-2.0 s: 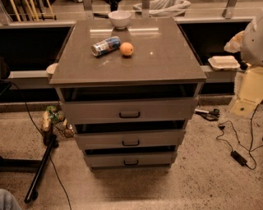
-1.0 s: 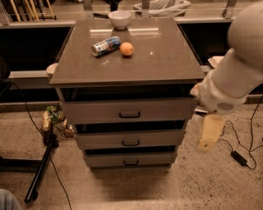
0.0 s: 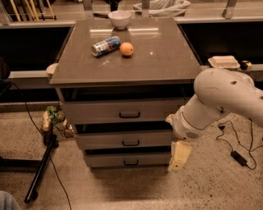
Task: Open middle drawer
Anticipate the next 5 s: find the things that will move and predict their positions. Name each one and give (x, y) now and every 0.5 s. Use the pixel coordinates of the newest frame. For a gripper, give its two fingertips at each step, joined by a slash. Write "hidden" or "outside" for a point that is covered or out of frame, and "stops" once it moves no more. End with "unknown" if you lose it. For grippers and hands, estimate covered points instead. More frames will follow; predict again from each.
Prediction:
robot gripper: (166, 120)/(174, 170) (162, 123)/(170, 170) (159, 126)/(165, 169) (158, 127)/(165, 167) (158, 128)/(165, 167) (157, 127)/(164, 164) (157, 126)/(164, 160) (157, 125)/(163, 158) (157, 126)/(163, 158) (157, 135)/(161, 156) (158, 140)/(160, 156)

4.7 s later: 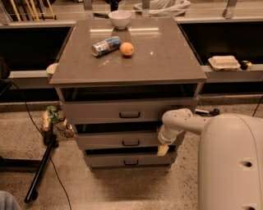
grey drawer with black handle: (130, 136) (130, 139) (130, 141) (130, 143) (130, 143) (130, 143) (130, 144) (130, 147) (131, 153) stops
robot gripper: (157, 138)/(160, 155) (158, 141)/(160, 156) (158, 144)/(161, 157) (158, 145)/(161, 160) (157, 143)/(162, 167) (156, 141)/(163, 174) (157, 148)/(162, 174) (158, 158)/(161, 171) (159, 166)/(162, 174) (159, 166)/(161, 175) (158, 167)/(161, 176)

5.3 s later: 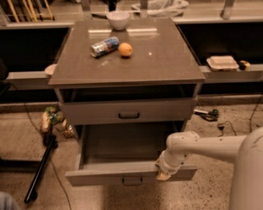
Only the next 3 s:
robot gripper: (157, 170)/(159, 179) (157, 172)/(159, 181) (157, 172)/(159, 181) (158, 168)/(164, 193) (166, 162)/(171, 202) (168, 166)/(173, 205) (171, 168)/(176, 208)

